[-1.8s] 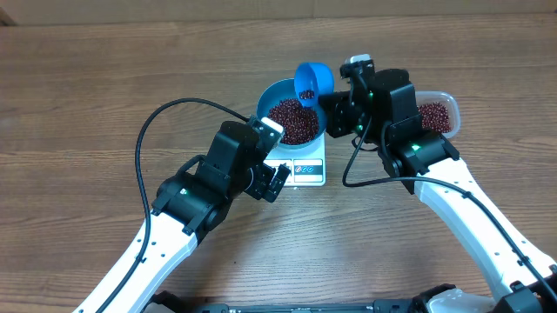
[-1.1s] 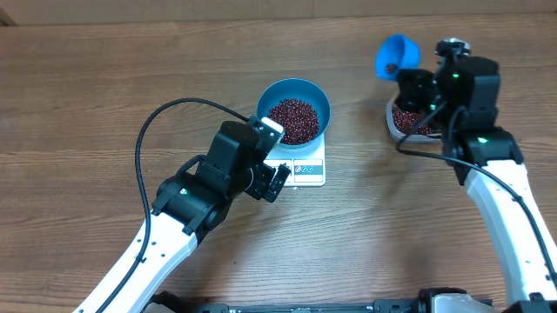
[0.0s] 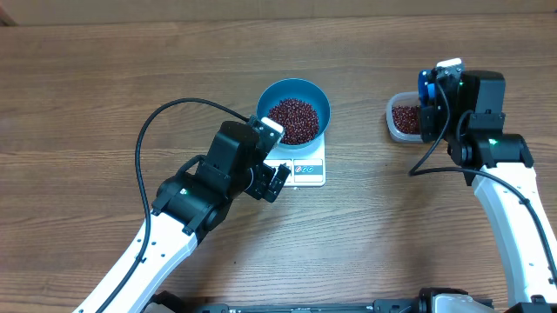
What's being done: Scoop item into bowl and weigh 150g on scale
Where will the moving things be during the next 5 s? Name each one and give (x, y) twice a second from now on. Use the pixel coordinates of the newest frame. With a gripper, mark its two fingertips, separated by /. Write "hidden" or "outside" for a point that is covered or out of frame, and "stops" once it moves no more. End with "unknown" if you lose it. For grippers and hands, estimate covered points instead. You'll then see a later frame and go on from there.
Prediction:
blue plastic scoop: (431, 90) hidden (451, 102) (441, 109) (431, 115) (424, 121) (425, 121) (421, 122) (422, 124) stops
robot's right gripper: (432, 106)/(432, 106) (452, 108)/(452, 108) (444, 112)/(444, 112) (432, 116)/(433, 118) (423, 94)/(433, 133) (443, 84)/(460, 125) (442, 68)/(454, 110) (418, 93)/(431, 133) (415, 110)/(431, 149) (414, 117)/(447, 146) (417, 145)/(464, 158)

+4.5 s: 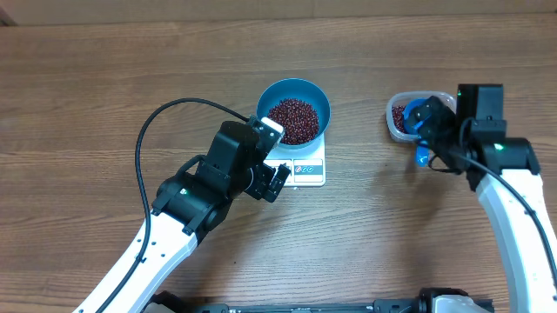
robot's left gripper: (242, 144)/(283, 167) (242, 144)/(283, 167) (242, 144)/(283, 167) (242, 144)/(283, 167) (242, 144)/(283, 167) (242, 144)/(283, 167) (242, 144)/(283, 167) (242, 144)/(283, 167) (242, 145)/(282, 169) (248, 160)/(284, 182) (254, 164)/(289, 185)
robot's right gripper: (414, 117)/(447, 146) (417, 145)/(464, 158) (422, 145)/(470, 157) stops

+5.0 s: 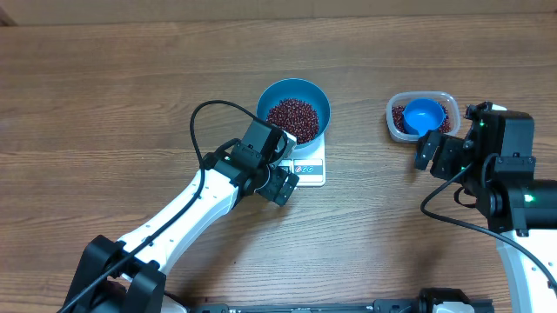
robot's left gripper: (254, 164)/(289, 185) (259, 143)/(295, 163) (259, 141)/(295, 160) (258, 159)/(294, 178) (256, 168)/(294, 181) (256, 170)/(294, 180) (241, 164)/(280, 179) (206, 186)/(247, 198) (164, 179)/(207, 175) (157, 181)/(200, 178) (153, 185)/(196, 182)

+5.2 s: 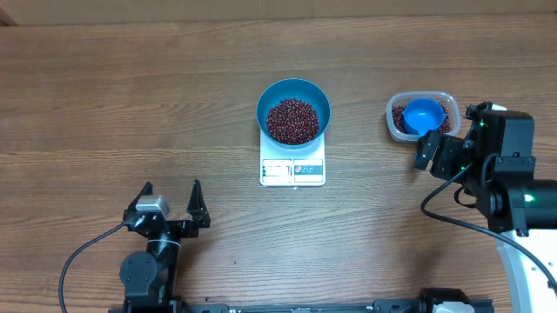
robot's right gripper: (422, 145)/(470, 157) (422, 145)/(470, 157) (422, 145)/(471, 157) (422, 145)/(471, 157) (422, 145)/(470, 157) (422, 145)/(471, 157) (431, 146)/(482, 158) (460, 151)/(518, 161) (432, 161)/(484, 158) (405, 172)/(449, 171) (402, 174)/(445, 173)

